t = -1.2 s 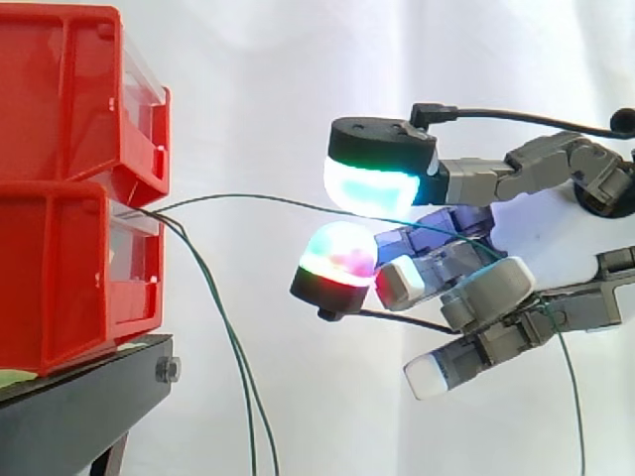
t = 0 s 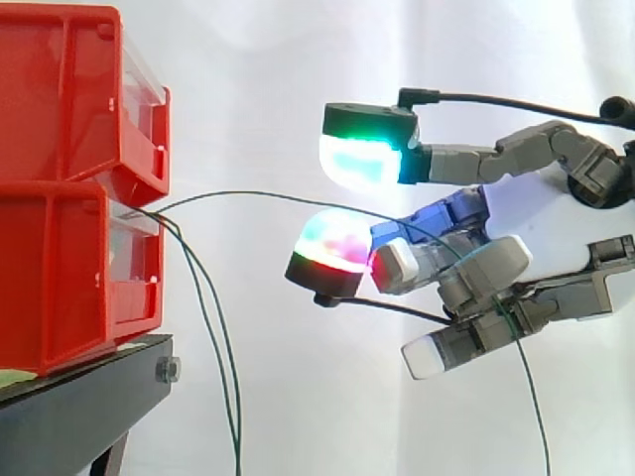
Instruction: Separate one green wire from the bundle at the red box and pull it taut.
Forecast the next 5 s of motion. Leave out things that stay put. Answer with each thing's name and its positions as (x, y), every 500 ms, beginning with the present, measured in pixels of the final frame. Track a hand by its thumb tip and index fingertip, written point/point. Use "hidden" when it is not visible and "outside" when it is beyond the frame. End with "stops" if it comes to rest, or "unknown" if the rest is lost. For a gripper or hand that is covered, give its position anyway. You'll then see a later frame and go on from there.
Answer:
green wire: (409, 224) (408, 211) (407, 201) (405, 203) (398, 205) (390, 210) (387, 226) (385, 241) (380, 258) (373, 279) (366, 292)
five-fingered robot hand: (347, 170)/(339, 224) (345, 167)/(339, 208) (345, 151)/(341, 198) (346, 162)/(343, 197) (346, 170)/(347, 195) (349, 178)/(350, 203) (356, 198)/(355, 221) (363, 218)/(360, 240) (369, 241)/(364, 262) (374, 269)/(366, 288) (379, 289)/(367, 307)

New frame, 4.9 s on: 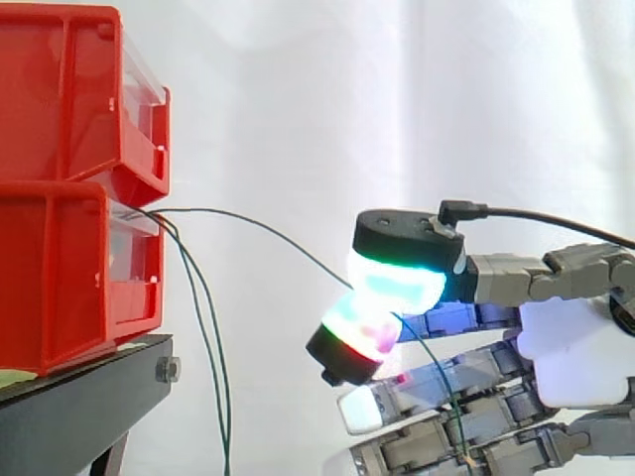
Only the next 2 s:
green wire: (367, 296) (361, 282) stops

